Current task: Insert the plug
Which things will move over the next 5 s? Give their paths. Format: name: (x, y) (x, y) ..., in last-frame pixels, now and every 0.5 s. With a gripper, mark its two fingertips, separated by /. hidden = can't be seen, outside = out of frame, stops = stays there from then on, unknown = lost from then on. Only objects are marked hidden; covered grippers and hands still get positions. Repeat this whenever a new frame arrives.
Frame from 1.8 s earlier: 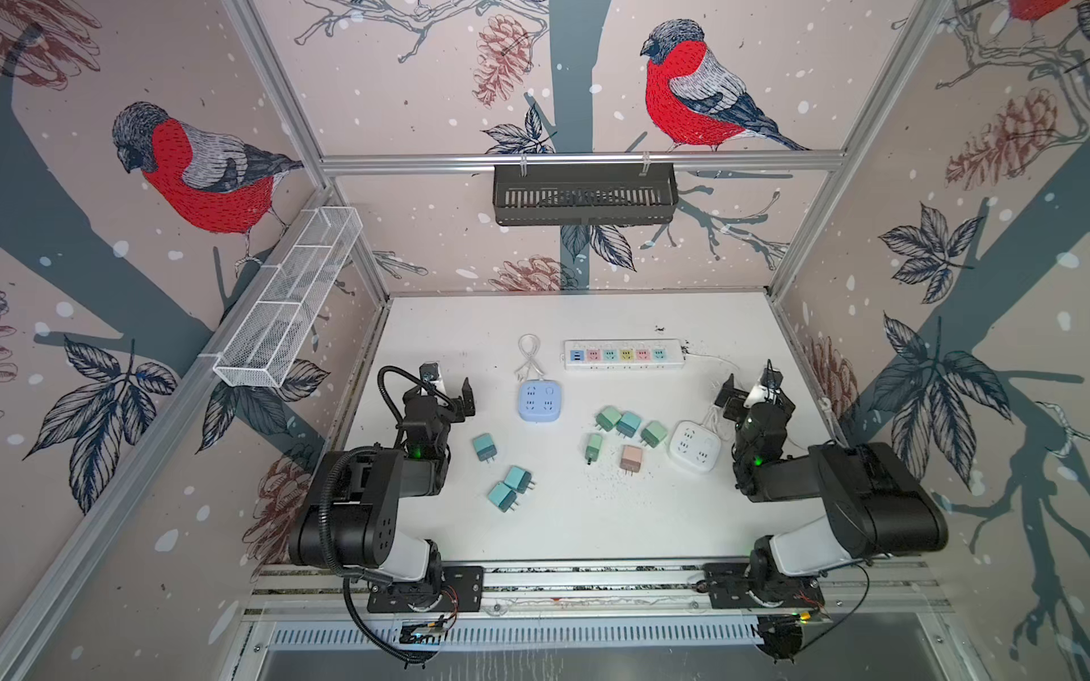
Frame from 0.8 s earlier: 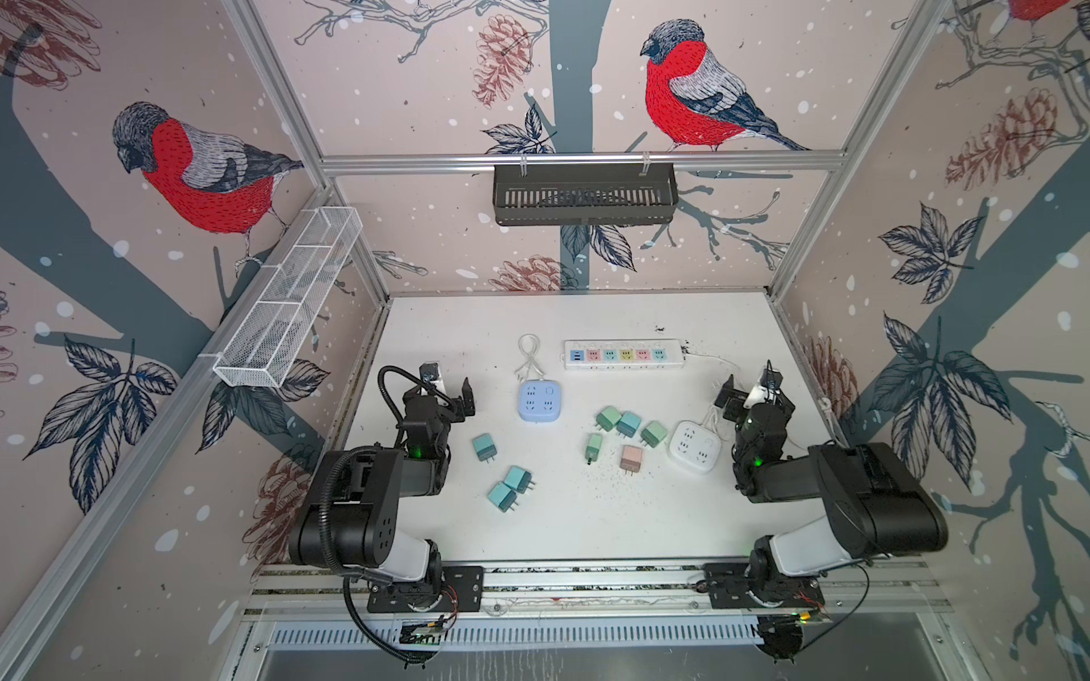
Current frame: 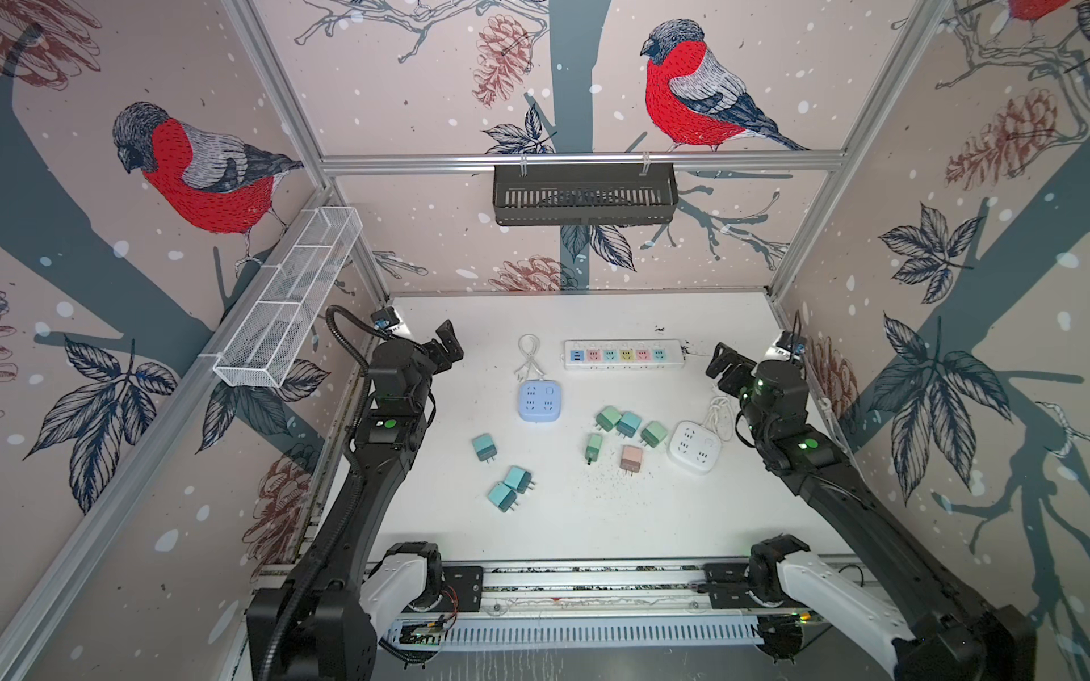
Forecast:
white square power socket: (695, 446) (695, 446) (695, 446) (695, 446) (695, 446) (695, 446) (683, 447) (664, 460) (645, 475) (637, 477) hidden
pink plug: (630, 458) (630, 458) (630, 458) (630, 458) (630, 458) (630, 458) (630, 458) (625, 456) (614, 454) (606, 453) hidden
teal plug: (628, 424) (628, 424) (628, 424) (628, 424) (628, 424) (628, 424) (627, 423) (624, 421) (614, 421) (603, 421) (603, 421)
green plug: (654, 434) (654, 434) (654, 434) (654, 434) (654, 434) (654, 434) (649, 431) (642, 430) (631, 433) (620, 436) (621, 435)
left gripper: (402, 322)/(448, 320) (433, 405)/(475, 402) (427, 409)/(468, 406) (431, 413)/(469, 410) stops
right gripper: (719, 344)/(761, 352) (698, 405)/(729, 417) (707, 412)/(733, 422) (707, 424)/(728, 427) (701, 418)/(720, 420) (698, 410)/(716, 419) (686, 411)/(703, 422) (662, 421)/(677, 432) (638, 428)/(652, 439) (623, 428)/(639, 441) (604, 442)/(619, 458)

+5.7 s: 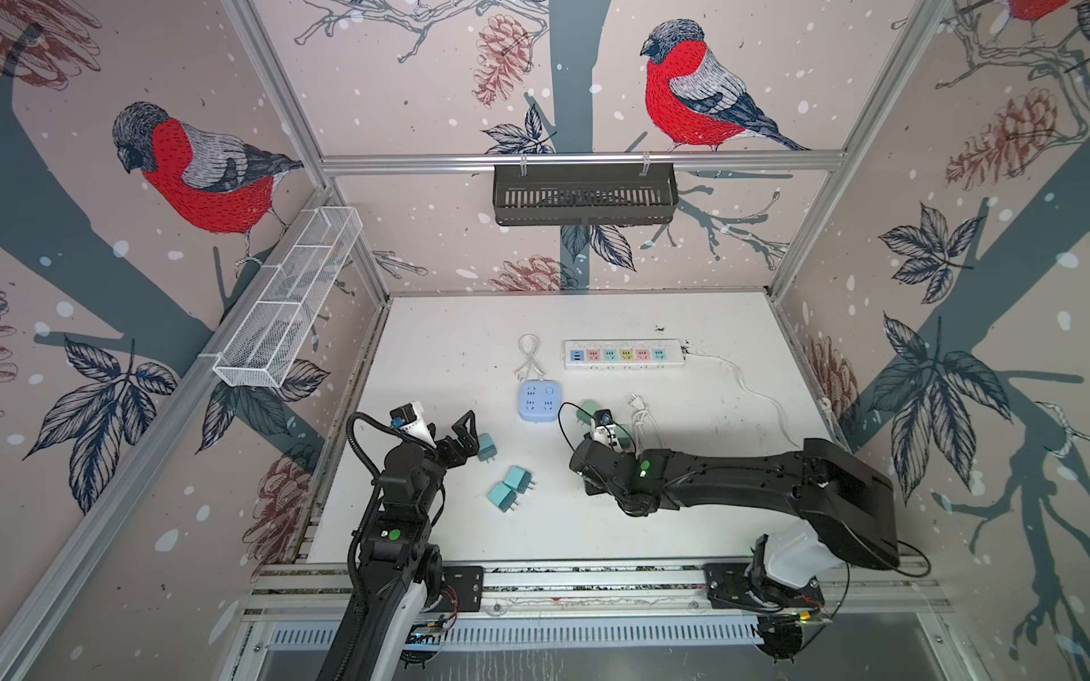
pink plug: hidden hidden hidden hidden hidden hidden (633, 425) (636, 441) (637, 456) (627, 466) (635, 471)
left gripper: (434, 414)/(472, 410) (434, 414)/(472, 410) (434, 414)/(472, 410) (434, 414)/(472, 410) (434, 414)/(471, 410) (431, 413)/(469, 409) (438, 408)/(475, 406) (463, 407)/(491, 409) (494, 409)/(513, 415) (588, 435)/(607, 450) (626, 448)/(638, 463)
right gripper: (577, 461)/(593, 482) (581, 464)/(596, 487) (580, 452)/(595, 478) (569, 445)/(586, 470) (568, 442)/(585, 466) (582, 441)/(599, 460) (622, 426)/(643, 425) (626, 445)/(646, 437) (625, 463)/(647, 449) (615, 474)/(637, 458) (623, 479)/(645, 460)

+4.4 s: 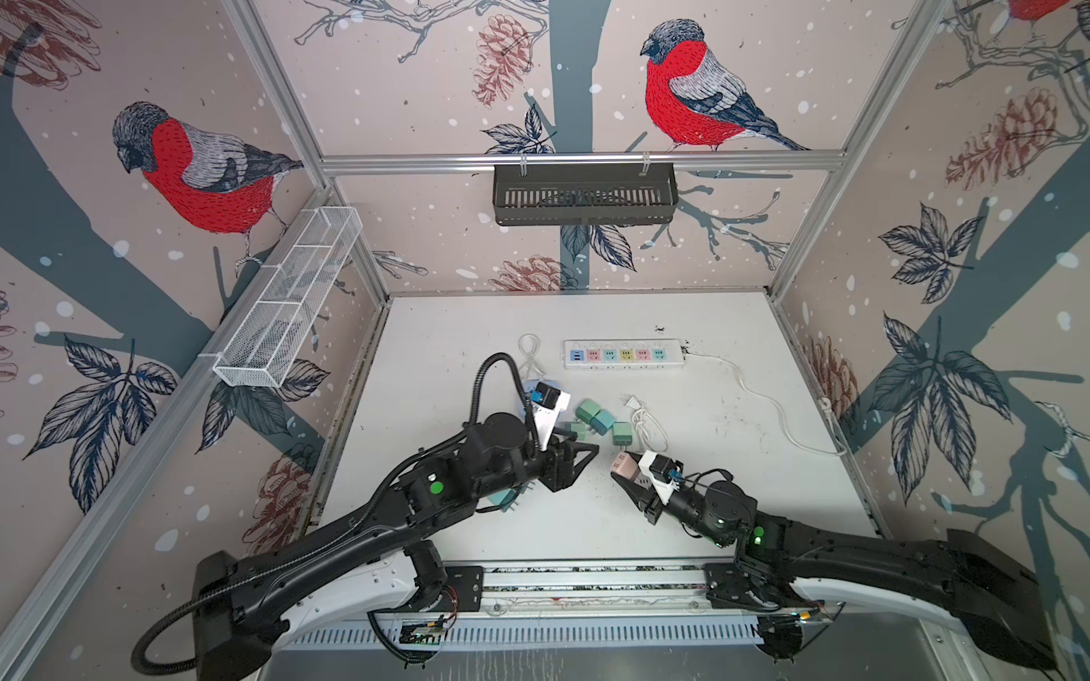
pink plug: (625, 465) (634, 470) (640, 473) (640, 473) (624, 465) (608, 456) (602, 452) (632, 461) hidden hidden hidden
left gripper: (579, 432)/(599, 448) (623, 446)/(635, 461) (639, 455)/(647, 470) (640, 463)/(645, 475) (624, 455)/(630, 468) (608, 447)/(615, 460) (602, 444)/(610, 457) (639, 457)/(647, 471) (666, 466)/(673, 482) stops
right gripper: (613, 473)/(635, 458) (622, 478)/(644, 460) (628, 482)/(649, 463) (630, 484)/(651, 460) (654, 458)/(683, 444) (679, 432)/(715, 429) (703, 411)/(745, 418) (721, 405)/(760, 421) stops

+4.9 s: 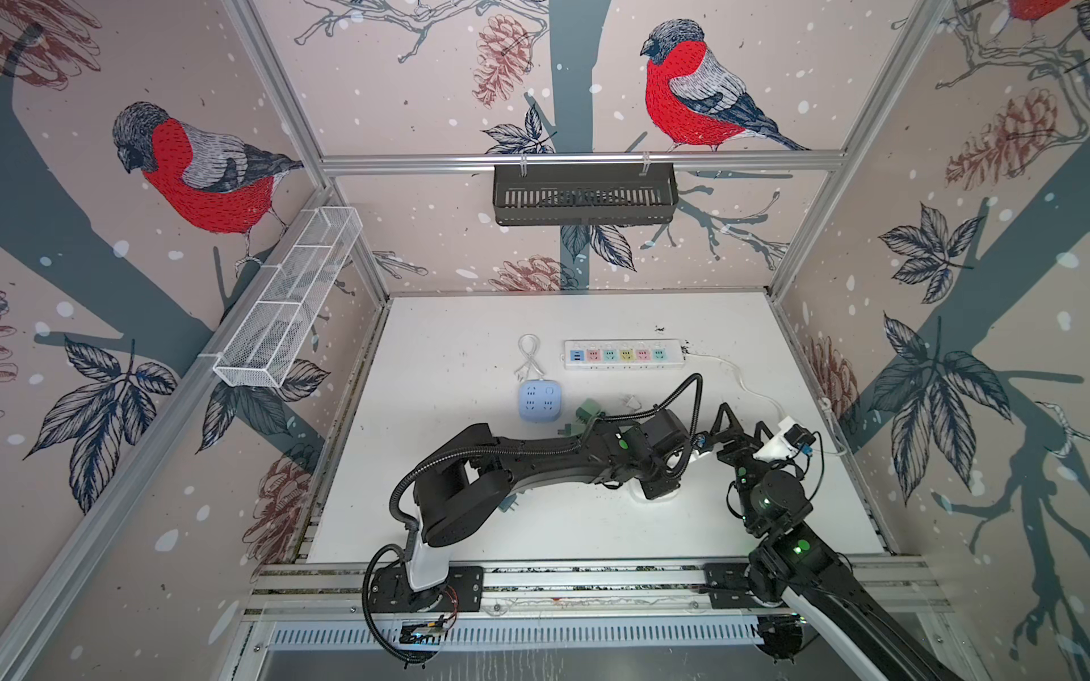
left gripper: (669, 466)/(678, 484) (670, 466)/(679, 484) (670, 466)/(678, 484) (666, 468)/(673, 488) (648, 430)/(659, 455) (525, 425)/(548, 430) (481, 408)/(515, 408) (456, 404)/(491, 402) (449, 405)/(484, 403) stops
right gripper: (722, 403)/(761, 421) (724, 403)/(762, 421) (723, 403)/(762, 421) (722, 403)/(761, 421) (713, 406)/(752, 422) (675, 417)/(711, 424) (627, 428)/(653, 431) (576, 435)/(595, 441) (550, 423)/(566, 437) (536, 418)/(551, 438) (542, 439)/(560, 460)

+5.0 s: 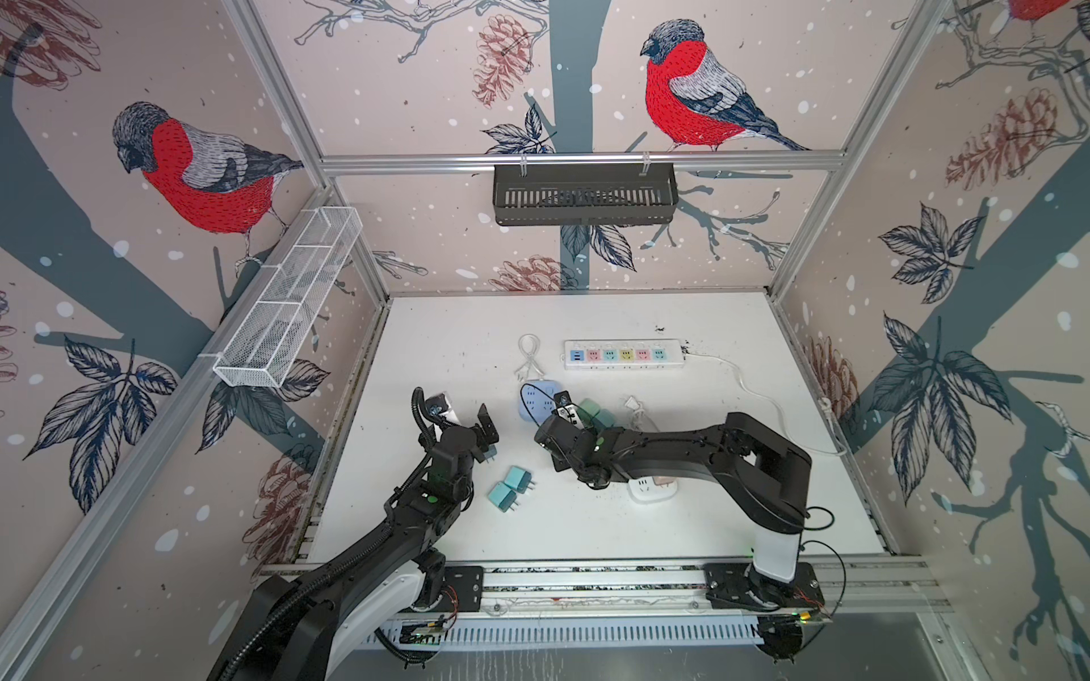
light green plug: hidden hidden hidden (585, 441) (583, 441) (585, 430) (596, 419) (620, 436) (637, 454) stops
left gripper: (448, 407)/(484, 403) (448, 407)/(484, 403) (448, 407)/(484, 403) (448, 407)/(484, 403) (448, 407)/(484, 403) (454, 403)/(489, 401) (488, 386)/(523, 398) (565, 398)/(587, 433) (612, 419)/(624, 459) (629, 434)/(635, 467) (636, 443)/(639, 469)
right gripper: (542, 439)/(560, 460) (565, 449)/(580, 467) (577, 451)/(591, 455) (580, 449)/(594, 437) (578, 449)/(592, 436) (578, 439)/(593, 425) (590, 430)/(608, 417) (617, 448)/(634, 434) (632, 466)/(649, 450) stops

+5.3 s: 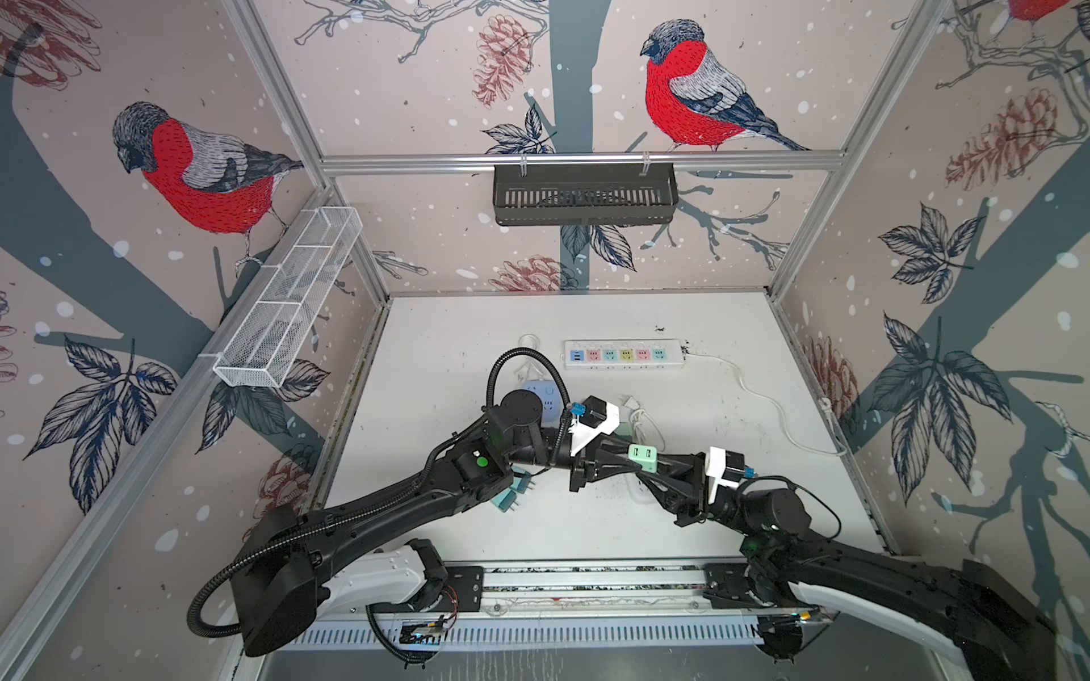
light green plug: (642, 458) (633, 449) (612, 447) (619, 473) (631, 476) (639, 477) stops
left gripper: (639, 444)/(642, 468) (629, 438)/(634, 459) (608, 439)/(613, 457) (617, 463)/(621, 483) (626, 467)/(631, 486) (634, 468)/(639, 487) stops
right gripper: (637, 473)/(656, 455) (631, 473)/(653, 437) (648, 446)/(679, 418) (681, 413)/(723, 412) (700, 407)/(741, 417) stops

